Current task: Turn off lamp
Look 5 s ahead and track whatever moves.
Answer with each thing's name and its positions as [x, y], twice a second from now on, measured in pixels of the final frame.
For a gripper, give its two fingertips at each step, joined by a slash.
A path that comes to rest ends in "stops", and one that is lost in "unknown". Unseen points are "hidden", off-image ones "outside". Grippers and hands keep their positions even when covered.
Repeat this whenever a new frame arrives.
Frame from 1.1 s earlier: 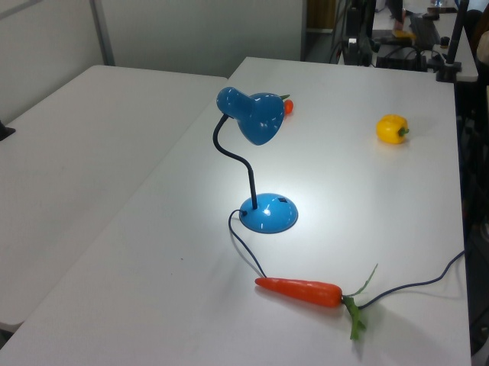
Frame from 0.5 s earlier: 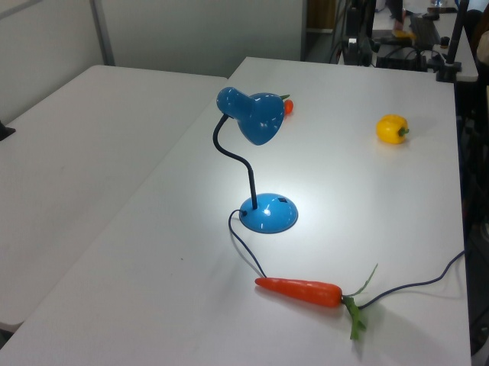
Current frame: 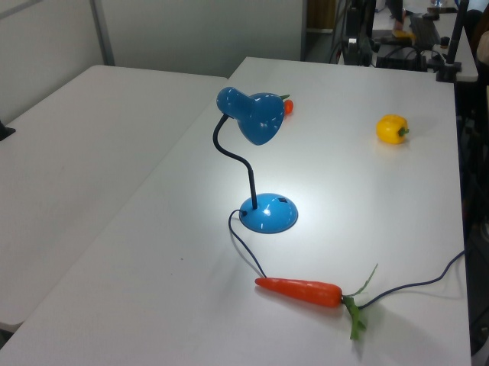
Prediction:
gripper: [361, 37]/[353, 52] [359, 43]/[355, 53] [357, 50]/[357, 50] [330, 75]/[330, 75] [306, 122]/[306, 123] [301, 149]/[301, 149] [296, 174]/[296, 174] [287, 191]/[287, 192] [286, 195]/[286, 195] stops

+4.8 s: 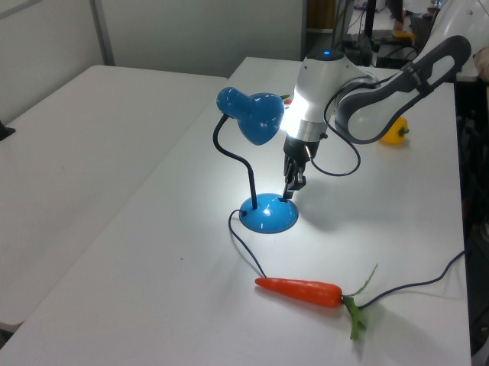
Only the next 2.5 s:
gripper: [287, 198]/[287, 198] [290, 200]/[290, 200] [309, 193]/[310, 193] [327, 138]/[327, 138] [343, 71]/[342, 74] [351, 44]/[343, 58]

